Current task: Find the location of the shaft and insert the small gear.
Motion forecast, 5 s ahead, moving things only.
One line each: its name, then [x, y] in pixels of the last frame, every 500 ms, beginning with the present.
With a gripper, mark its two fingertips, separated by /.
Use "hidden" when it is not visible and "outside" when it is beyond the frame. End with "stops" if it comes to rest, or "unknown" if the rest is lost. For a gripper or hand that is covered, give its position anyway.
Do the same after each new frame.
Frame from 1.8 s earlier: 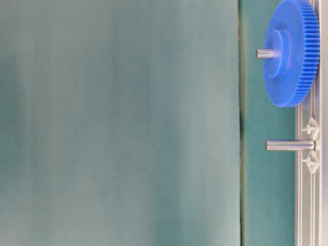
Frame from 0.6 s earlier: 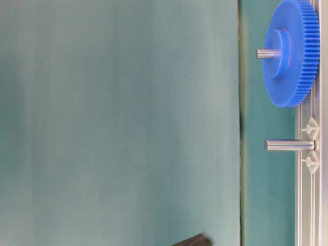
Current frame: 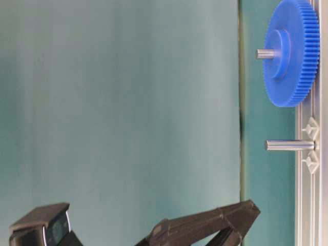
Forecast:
robot's left gripper: [239, 206]/[240, 207] [266, 191]/[268, 192] [311, 183]/[314, 184] outside outside outside [327, 173]/outside outside outside outside outside

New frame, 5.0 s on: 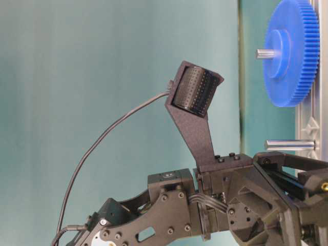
small blue gear: hidden hidden hidden hidden [326, 183] [297, 180] [255, 158] [236, 149] [239, 144] [255, 141] [262, 143]
robot's left gripper: outside outside outside outside [294, 167]/[327, 184] [254, 159]/[277, 177] [214, 138]/[228, 152] [203, 134]/[215, 145] [212, 131]/[225, 140] [228, 128]/[243, 136] [237, 132]/[254, 140]

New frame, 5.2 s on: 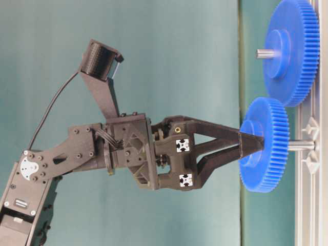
small blue gear: [265, 145] [264, 145] [263, 146] [263, 145] [263, 145] [262, 145] [270, 146] [289, 146] stops
robot's left gripper: [238, 134]/[254, 141] [236, 135]/[252, 142] [235, 136]/[250, 143] [235, 134]/[250, 141] [235, 134]/[250, 140] [230, 132]/[248, 138] [222, 135]/[236, 140] [224, 134]/[238, 140] [225, 133]/[240, 140] [200, 133]/[211, 139] [195, 140]/[205, 148]

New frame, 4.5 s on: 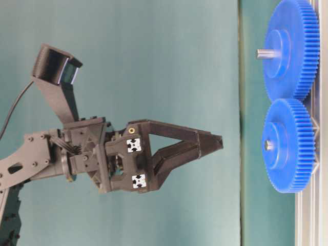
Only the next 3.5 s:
robot's left gripper: [200, 133]/[211, 139] [195, 140]/[205, 148] [195, 143]/[205, 151] [195, 143]/[205, 151] [190, 139]/[199, 147] [189, 138]/[198, 146] stops

